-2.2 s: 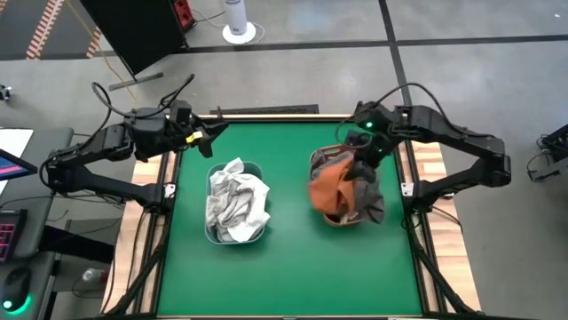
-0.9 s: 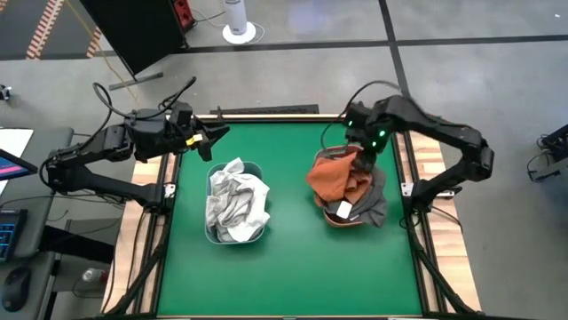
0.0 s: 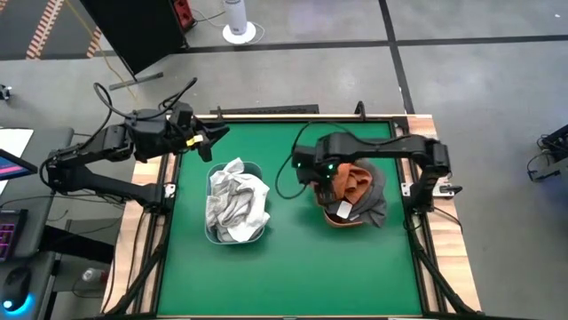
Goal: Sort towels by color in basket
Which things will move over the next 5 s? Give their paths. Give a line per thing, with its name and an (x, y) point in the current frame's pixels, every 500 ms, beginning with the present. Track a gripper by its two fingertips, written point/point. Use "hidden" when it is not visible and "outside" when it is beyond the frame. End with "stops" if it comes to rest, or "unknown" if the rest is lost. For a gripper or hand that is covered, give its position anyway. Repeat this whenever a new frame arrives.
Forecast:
orange towel: (343, 178) (351, 174) (349, 175) (352, 172) (353, 172) (353, 173) (354, 174) (351, 180) (357, 175) stops
orange basket: (343, 187) (344, 187) (344, 186) (347, 185) (348, 185) (348, 185) (349, 185) (351, 185) (355, 186) stops
robot's right gripper: (318, 191)/(317, 182) (341, 175)/(341, 168) (340, 178)/(340, 171) (343, 165)/(345, 158) (357, 157)/(359, 149) (358, 178)/(358, 171) (360, 157)/(361, 150) (354, 176)/(354, 170) (359, 154)/(360, 148) (332, 157)/(333, 151) (339, 153)/(341, 147)

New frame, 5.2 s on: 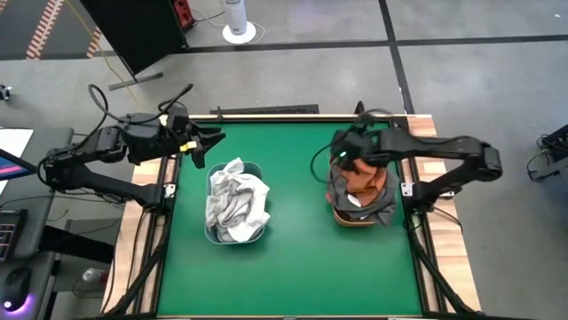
robot's left gripper: (222, 129)/(225, 133) (229, 138)/(230, 145) (228, 158)/(228, 159) (221, 158)/(221, 158) (221, 155)/(221, 155) (216, 146)/(216, 147) stops
robot's right gripper: (344, 138)/(347, 132) (354, 147)/(357, 143) (379, 150)/(379, 146) (395, 171)/(396, 168) (403, 184)/(407, 177) (405, 184)/(405, 171) (403, 186)/(402, 173) (391, 179)/(391, 170) (385, 169)/(385, 168) (369, 183)/(369, 182) (370, 184)/(371, 180)

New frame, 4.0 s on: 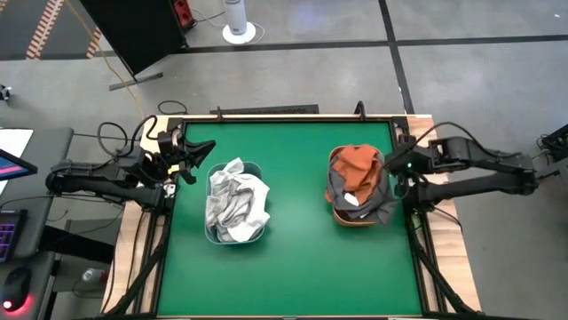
robot's right gripper: (385, 169)/(385, 168) (369, 183)/(369, 182) (370, 184)/(371, 180) (377, 174)/(380, 162) (380, 159)/(381, 148) (384, 151)/(384, 150) (372, 158)/(372, 158) (356, 181)/(356, 181) (366, 186)/(367, 183) (374, 179)/(377, 167) (385, 215)/(381, 204)

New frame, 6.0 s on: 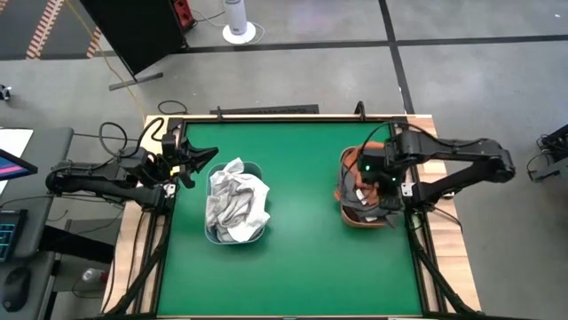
orange towel: (368, 173) (368, 172) (368, 172) (370, 175) (366, 177) (359, 177) (355, 175) stops
dark gray towel: (370, 195) (369, 195) (370, 194) (373, 194) (372, 194) (368, 195) (364, 195) (362, 195) stops
robot's right gripper: (381, 199)/(381, 191) (386, 220)/(385, 214) (396, 214)/(395, 208) (381, 172)/(383, 166) (381, 177)/(382, 174) (358, 174)/(359, 172) (377, 167)/(378, 164) (387, 192)/(383, 182) (369, 206)/(367, 197) (372, 204)/(372, 196) (377, 185)/(378, 177)

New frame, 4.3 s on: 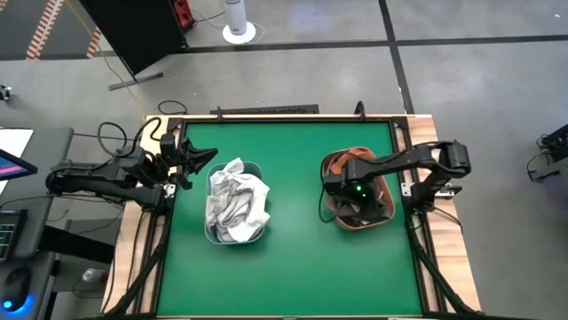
robot's left gripper: (218, 151)/(218, 151) (218, 151)/(218, 152) (218, 151)/(218, 152) (219, 152)/(219, 152) (219, 153)/(219, 154) (219, 153)/(219, 154) (225, 161)/(225, 161) (225, 165)/(225, 165) (218, 159)/(218, 159) stops
robot's right gripper: (369, 207)/(368, 199) (380, 196)/(380, 188) (380, 160)/(383, 152) (368, 152)/(371, 144) (358, 170)/(359, 166) (362, 154)/(365, 149) (357, 139)/(359, 135) (380, 147)/(381, 143) (390, 150)/(390, 147) (387, 153)/(387, 151) (382, 150)/(383, 148)

